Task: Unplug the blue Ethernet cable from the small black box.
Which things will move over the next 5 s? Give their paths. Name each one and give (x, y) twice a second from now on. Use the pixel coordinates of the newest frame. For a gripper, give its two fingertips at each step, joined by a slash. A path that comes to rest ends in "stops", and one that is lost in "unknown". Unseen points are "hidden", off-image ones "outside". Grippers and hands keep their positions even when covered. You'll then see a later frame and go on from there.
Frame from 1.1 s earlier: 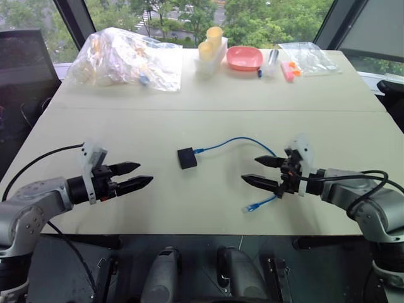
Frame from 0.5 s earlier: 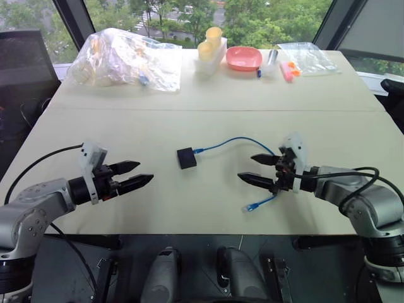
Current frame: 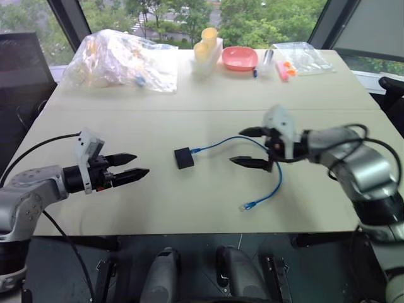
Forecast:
small black box: (184, 158) (181, 158) (180, 154) (181, 132) (181, 113) (180, 111) (181, 111) (179, 109) (176, 117) stops
blue Ethernet cable: (249, 163) (246, 163) (245, 161) (248, 151) (249, 144) (248, 143) (248, 141) (246, 137) (247, 141) (247, 139) (245, 138)
left gripper: (137, 157)/(150, 170) (136, 160)/(148, 176) (136, 160)/(150, 174) (150, 130)/(159, 141) (164, 106)/(170, 114) (179, 106)/(182, 113) (180, 110)/(182, 112) (177, 109)/(178, 110) (175, 117)/(176, 118) stops
right gripper: (238, 133)/(229, 159) (209, 138)/(206, 161) (191, 143)/(192, 159) (195, 121)/(195, 131) (197, 104)/(198, 109) (197, 102)/(197, 108) (200, 106)/(196, 113) (203, 115)/(190, 120) (190, 108)/(188, 111) stops

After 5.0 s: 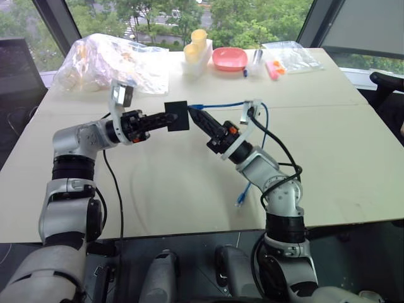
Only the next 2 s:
small black box: (177, 116) (186, 116) (197, 117) (203, 120) (204, 131)
blue Ethernet cable: (245, 138) (260, 147) (280, 159) (283, 162) (279, 162)
left gripper: (176, 116)/(177, 117) (185, 116)/(187, 118) (196, 116)/(198, 119) (201, 117)/(206, 122) (203, 120)/(217, 131)
right gripper: (189, 106)/(187, 108) (215, 116)/(214, 118) (248, 128)/(247, 131) (244, 139)/(241, 143) (234, 146)/(232, 148)

